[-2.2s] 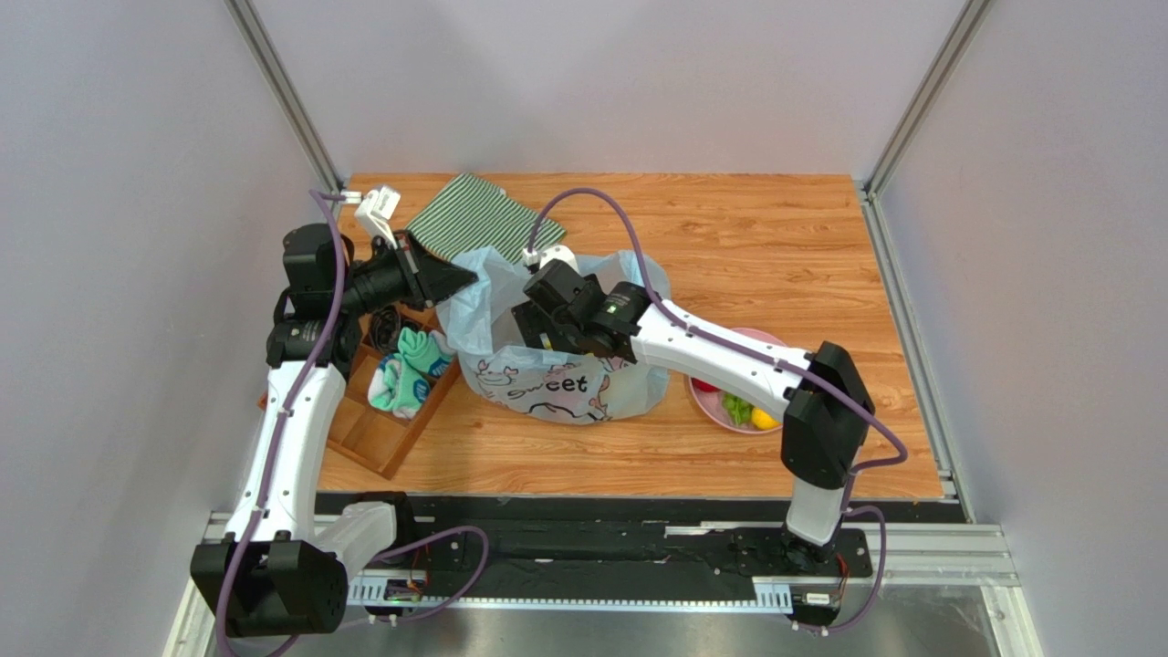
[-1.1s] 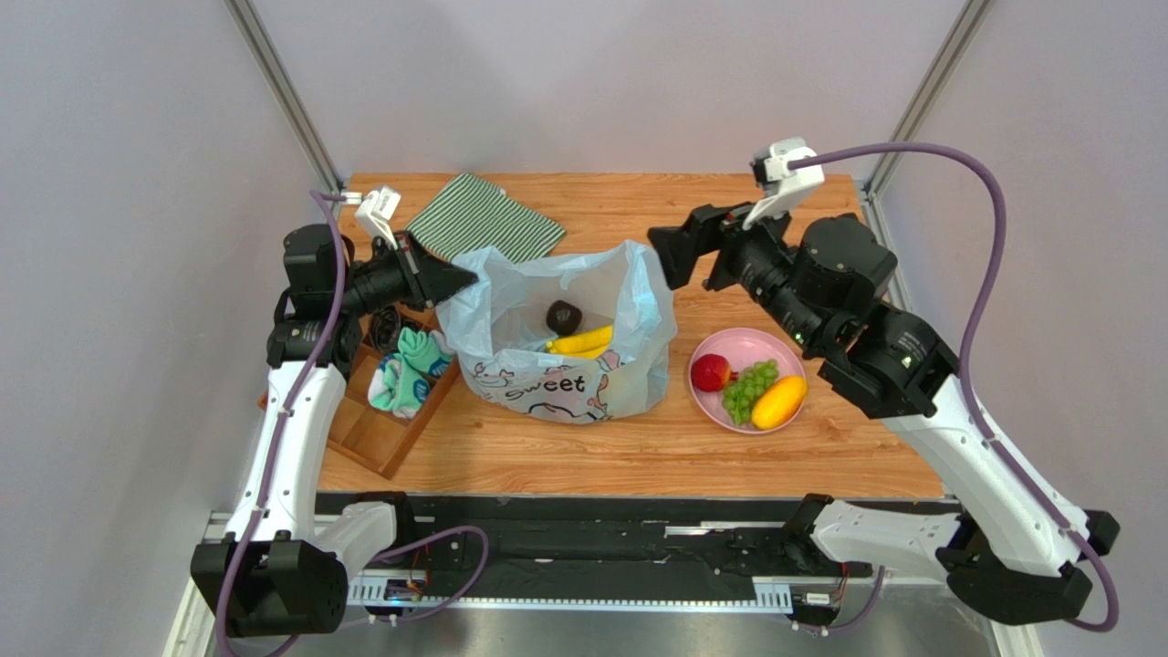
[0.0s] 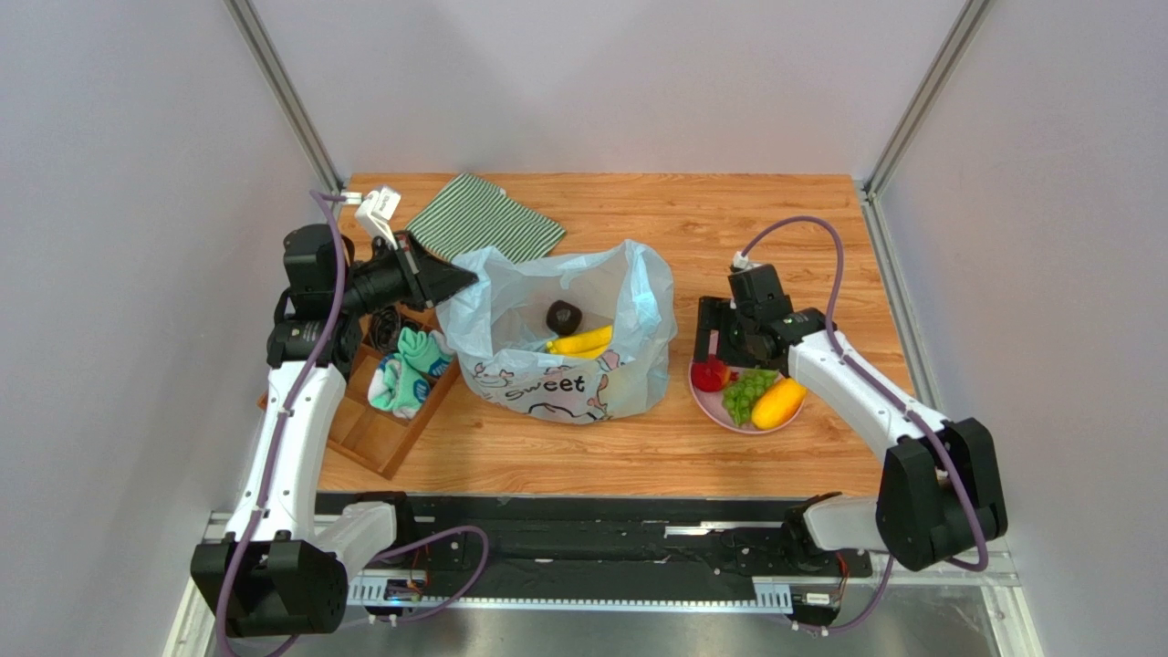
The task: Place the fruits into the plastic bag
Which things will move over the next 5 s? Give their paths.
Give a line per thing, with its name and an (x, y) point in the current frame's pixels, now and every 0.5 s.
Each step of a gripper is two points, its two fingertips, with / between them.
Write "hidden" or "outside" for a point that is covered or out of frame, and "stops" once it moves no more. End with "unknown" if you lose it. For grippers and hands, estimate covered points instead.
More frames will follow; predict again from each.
red apple: (710, 372) (710, 372) (714, 376) (716, 374) (722, 336) (670, 287) (531, 307) hidden hidden hidden hidden
robot's right gripper: (697, 354)/(742, 359) (697, 360)/(742, 365) (698, 368)/(734, 371) (700, 366)/(732, 369) (717, 321)/(749, 326) (663, 289)/(687, 278) (520, 319)/(552, 293) (556, 298)/(591, 280) (567, 328)/(598, 310) (563, 351)/(606, 325) (554, 352)/(599, 325)

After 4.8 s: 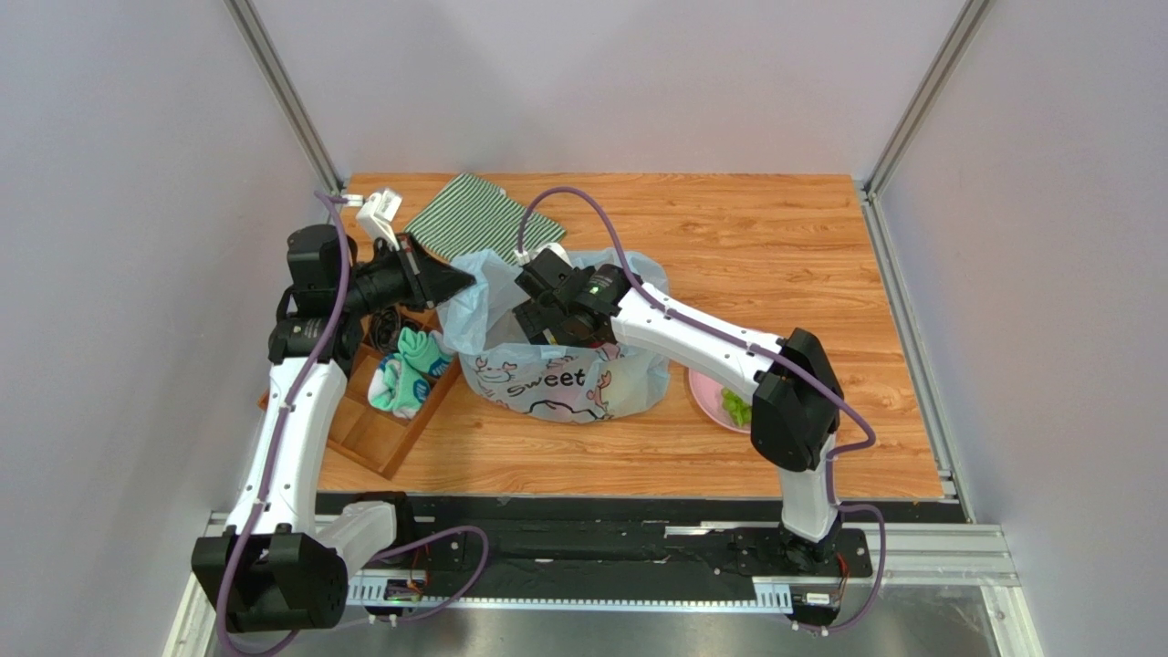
green grape bunch: (748, 391) (748, 391) (748, 391) (748, 391) (748, 391) (748, 391) (748, 391) (748, 391) (745, 394) (740, 383) (741, 340)
robot's right gripper: (555, 352)/(600, 325) (547, 346)/(593, 319) (536, 310)/(584, 274) (613, 267)/(668, 247) (711, 294)/(756, 303) (719, 360)/(753, 366) (714, 380)/(743, 384) (722, 383)/(743, 386) (730, 391)/(741, 392) (735, 381)/(737, 381) (749, 315)/(752, 315)

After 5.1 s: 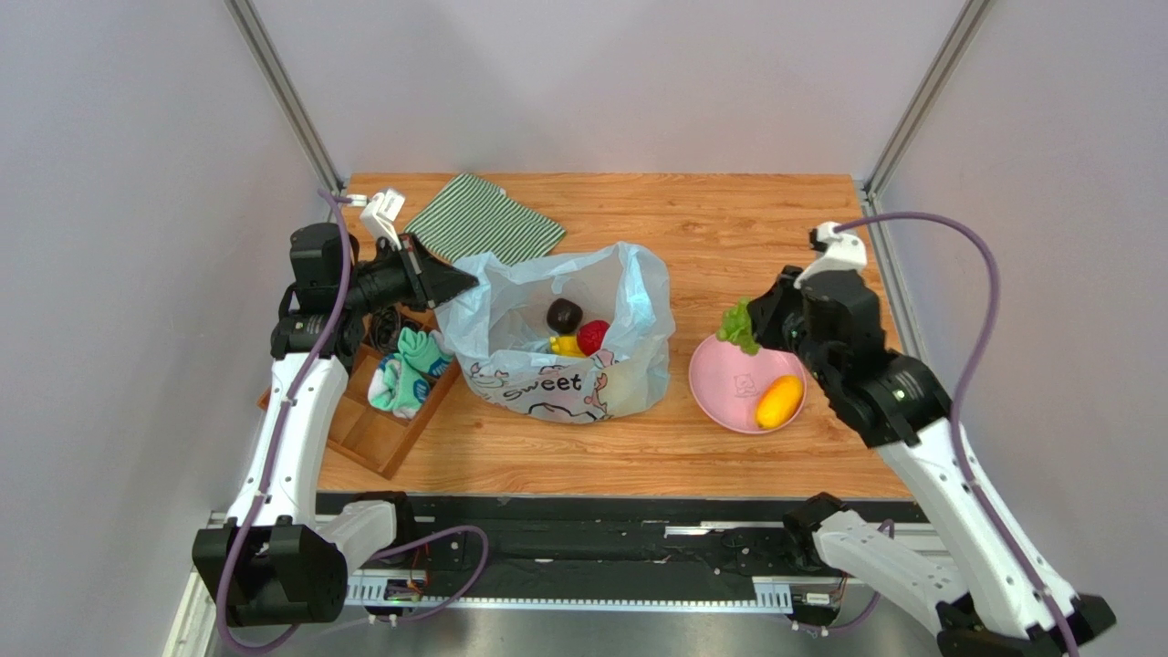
green grape bunch: (741, 328) (664, 276) (555, 325) (561, 325) (559, 345) (549, 375) stops
robot's right gripper: (751, 305)/(754, 306) (689, 236)/(691, 235) (556, 267)/(557, 264) (553, 276)/(556, 275) (550, 310)/(552, 309) (536, 336)/(570, 317) (519, 339)/(549, 318) (529, 279)/(559, 258) (645, 252)/(676, 249) (752, 333)/(797, 348) (766, 374)/(812, 395)

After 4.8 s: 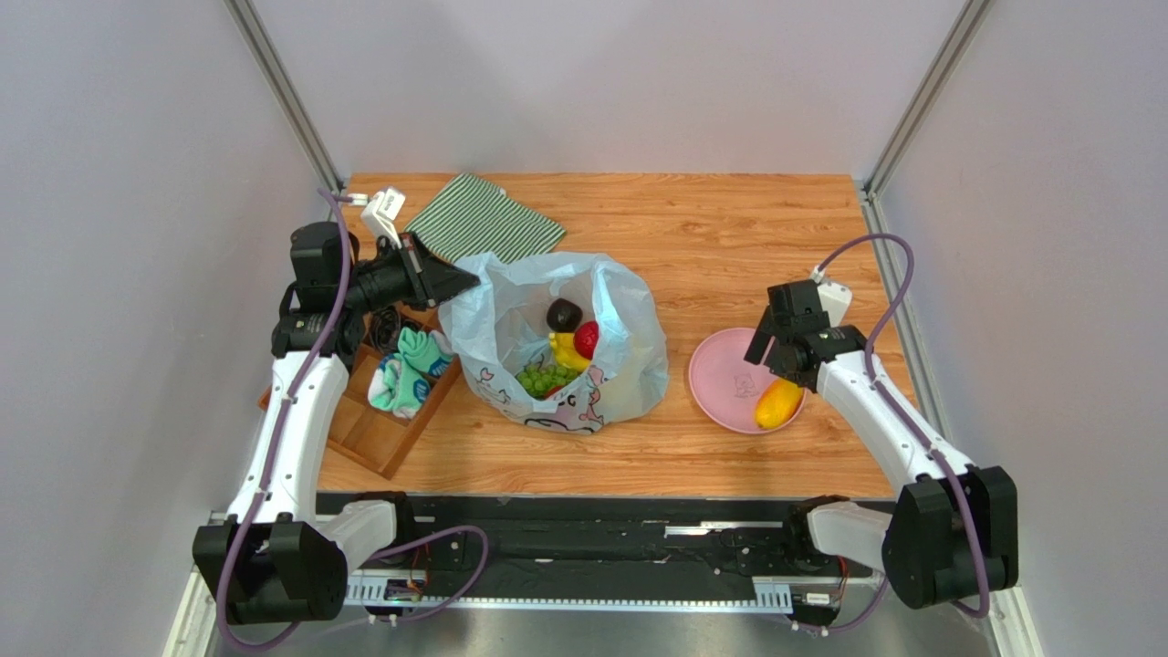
light blue plastic bag: (555, 341) (555, 341) (555, 341) (555, 341) (555, 341) (555, 341) (554, 341) (553, 341) (554, 341) (555, 341) (576, 309)
yellow-orange mango: (777, 401) (777, 401) (773, 401) (756, 344) (625, 303) (536, 312) (534, 343) (538, 362) (531, 339) (529, 330) hidden
robot's right gripper: (763, 358)/(810, 378) (761, 380)/(802, 400) (762, 384)/(789, 397) (755, 335)/(781, 350) (580, 269)/(609, 257) (496, 296)/(527, 277) (535, 327)/(562, 309) (509, 364)/(555, 332) (504, 343)/(548, 311) (574, 306)/(621, 280) (608, 279)/(608, 279)

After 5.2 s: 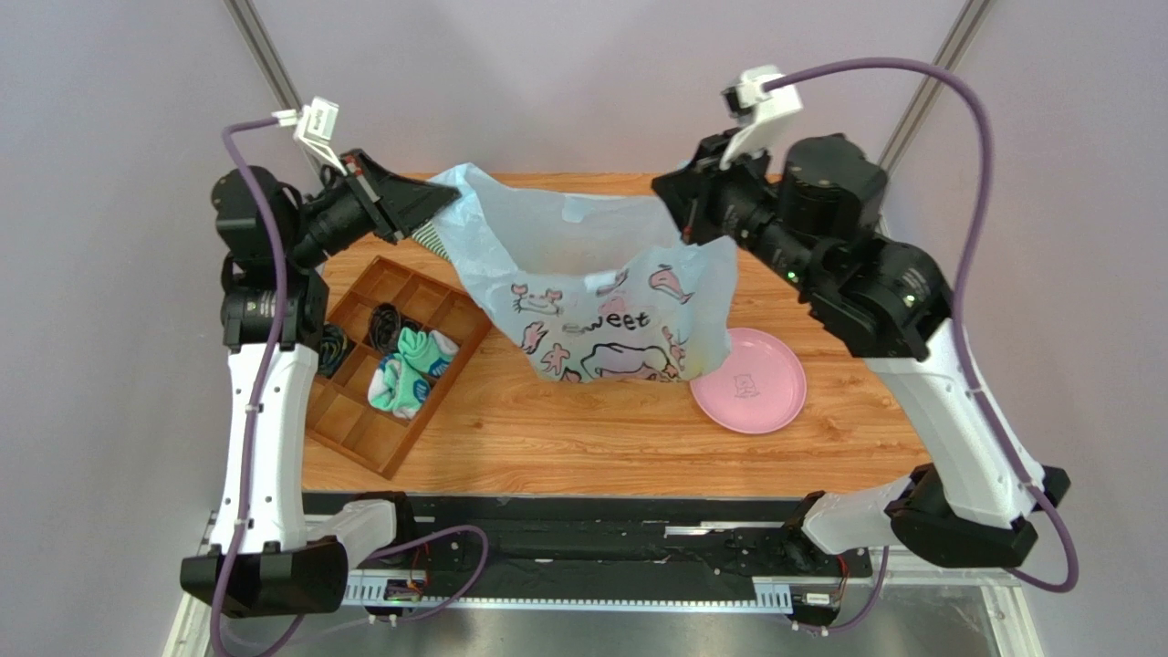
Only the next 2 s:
light blue plastic bag: (593, 281) (570, 322) stops
robot's left gripper: (457, 189)/(457, 189) (469, 220)/(469, 220) (439, 243)/(472, 248) (385, 237)/(434, 239) (366, 274)/(420, 278)
robot's right gripper: (658, 181)/(658, 181) (672, 245)/(673, 245) (633, 265)/(682, 251) (658, 228)/(717, 218) (734, 286)/(794, 287)

